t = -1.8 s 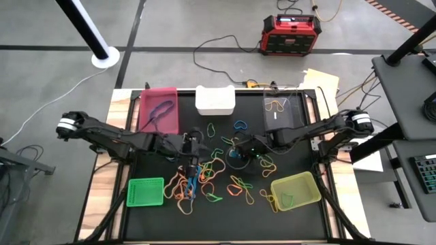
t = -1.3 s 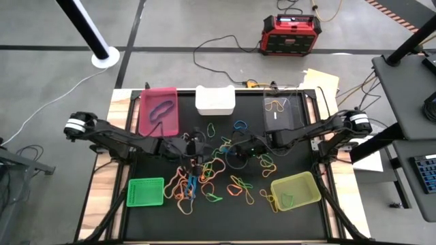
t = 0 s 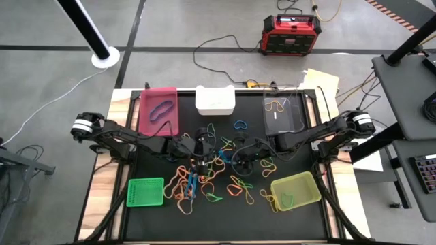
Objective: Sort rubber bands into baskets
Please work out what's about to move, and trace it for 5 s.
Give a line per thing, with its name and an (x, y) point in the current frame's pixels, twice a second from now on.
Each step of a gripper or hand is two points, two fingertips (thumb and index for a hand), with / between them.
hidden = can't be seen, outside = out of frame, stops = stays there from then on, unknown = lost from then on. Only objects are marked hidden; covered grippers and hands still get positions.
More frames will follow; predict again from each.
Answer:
thick blue rubber band: (224, 157) (217, 155) (187, 127) hidden hidden hidden hidden (166, 113) stops
left gripper: (217, 159)/(217, 153) (212, 154)/(212, 150) (185, 124)/(185, 120) (178, 117)/(178, 112) (177, 118)/(178, 112) (178, 123)/(180, 115) (190, 145)/(192, 137) (202, 167)/(205, 159) (207, 173)/(211, 166) stops
right gripper: (229, 158)/(228, 154) (232, 158)/(231, 148) (234, 157)/(232, 146) (234, 157)/(232, 146) (234, 157)/(232, 146) (234, 158)/(233, 147) (238, 160)/(236, 149) (242, 162)/(240, 151) (246, 168)/(243, 158) (248, 172)/(245, 163) (248, 172)/(245, 163)

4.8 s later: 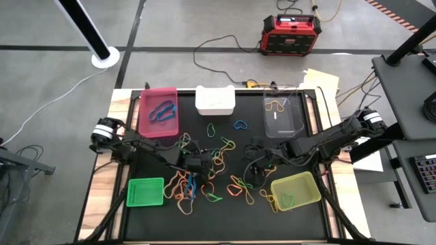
thick beige rubber band: (213, 169) (213, 167) (178, 178) (152, 188) (150, 188) (149, 191) hidden hidden hidden (153, 193) (152, 193)
left gripper: (210, 173)/(212, 169) (208, 167)/(209, 164) (171, 181)/(174, 179) (149, 189)/(152, 187) (146, 191)/(150, 189) (147, 194)/(151, 192) (149, 195)/(154, 193) (151, 196)/(157, 194) (152, 196)/(160, 192) (156, 191)/(166, 185) (173, 176)/(179, 167)

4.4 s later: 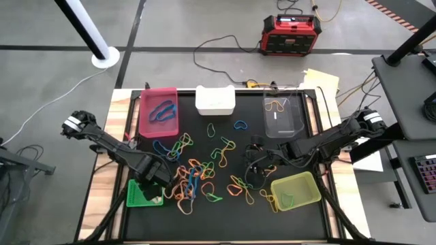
left gripper: (153, 195)/(163, 189) (170, 179)/(176, 171) (187, 163)/(190, 152) (192, 139)/(193, 129) (190, 137)/(191, 126) (189, 138)/(191, 128) (189, 137)/(191, 127) (189, 137)/(191, 127) (189, 137)/(190, 127) (185, 133)/(186, 124) (182, 129)/(183, 122)
right gripper: (249, 171)/(246, 162) (252, 170)/(249, 160) (254, 168)/(251, 158) (252, 153)/(250, 142) (260, 146)/(258, 136) (263, 153)/(261, 144) (261, 163)/(259, 155) (261, 161)/(260, 157) (261, 159)/(259, 155) (274, 172)/(272, 168) (286, 185)/(285, 182)

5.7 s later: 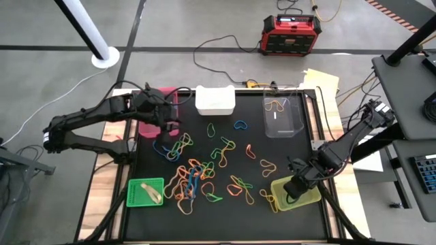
green rubber band: (178, 147) (179, 144) hidden (214, 104) stops
small orange rubber band: (250, 151) (250, 151) (250, 151) (250, 151) (250, 151) (250, 151) (246, 148) hidden hidden hidden (206, 69)
left gripper: (181, 128)/(181, 121) (191, 120)/(191, 118) (197, 113)/(197, 110) (199, 109)/(199, 107) (199, 104)/(199, 99) (200, 97)/(198, 90) (200, 89)/(199, 82) (193, 83)/(192, 77) (185, 76)/(184, 71) (181, 68)/(180, 63) (181, 61)/(180, 56)
right gripper: (291, 191)/(285, 184) (269, 176)/(266, 167) (246, 146)/(245, 137) (242, 150)/(240, 141) (243, 151)/(241, 143) (246, 151)/(243, 146) (243, 147)/(241, 144) (236, 113)/(235, 111) (228, 83)/(227, 81) (216, 73)/(216, 72) (209, 68)/(208, 66)
hand on the left: outside outside outside outside outside outside (157, 244)/(160, 240) (151, 242)/(152, 235) (143, 240)/(141, 231) (138, 239)/(136, 230) outside

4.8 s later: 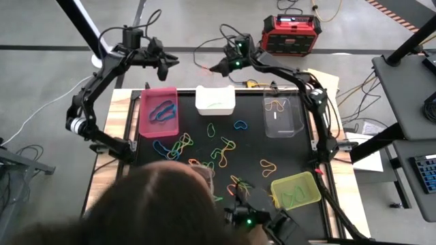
small orange rubber band: (206, 70) (213, 74) (237, 101) (233, 132) (235, 137) stops
left gripper: (179, 63)/(178, 58) (183, 59)/(182, 55) (184, 61)/(184, 56) (188, 78)/(189, 73) (190, 82)/(191, 77) (191, 80)/(192, 75) (189, 72)/(189, 66) stops
right gripper: (210, 70)/(209, 69) (214, 71)/(213, 69) (237, 99)/(235, 97) (236, 129)/(234, 126) (237, 135)/(233, 133) (232, 124)/(227, 119) (218, 92)/(215, 84) (212, 95)/(209, 87) (213, 102)/(210, 94) (215, 105)/(211, 97) (216, 106)/(213, 100)
hand on the left: outside outside (138, 235)/(137, 221) outside outside outside (147, 239)/(147, 228) stops
hand on the right: (248, 233)/(256, 224) (248, 233)/(258, 225) outside outside outside outside (243, 232)/(245, 220) (235, 227)/(235, 216) (233, 228)/(234, 217) (234, 228)/(235, 218) (235, 228)/(238, 219)

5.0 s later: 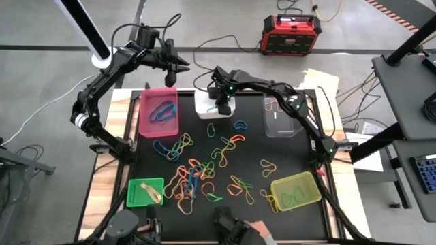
green rubber band: (213, 108) (213, 108) (213, 108) (216, 106) (219, 104) (221, 99) (213, 93) (222, 93) (226, 97) stops
white plastic basket: (215, 103) (215, 103) (215, 103) (216, 103) (217, 103) (217, 101) (215, 90) (224, 88) stops
left gripper: (190, 69)/(190, 65) (190, 69)/(190, 65) (190, 69)/(190, 65) (192, 71)/(192, 66) (194, 73)/(194, 68) (196, 75)/(196, 70) (196, 84)/(197, 80) (198, 79)/(198, 74) stops
right gripper: (216, 106)/(213, 100) (223, 96)/(219, 88) (230, 86)/(225, 77) (230, 88)/(226, 81) (230, 89)/(226, 84) (228, 88)/(225, 85) (230, 81)/(228, 78) (242, 81)/(241, 78) (249, 81)/(248, 77) (251, 76)/(252, 71) (250, 76)/(251, 71)
hand on the left: (148, 237)/(149, 226) (148, 237)/(149, 226) (148, 237)/(149, 226) (151, 238)/(152, 227) (154, 238)/(155, 228) (157, 239)/(158, 229) (161, 244)/(163, 236) stops
hand on the right: (235, 228)/(238, 219) (241, 226)/(245, 217) (247, 225)/(252, 214) outside outside outside outside outside outside outside outside

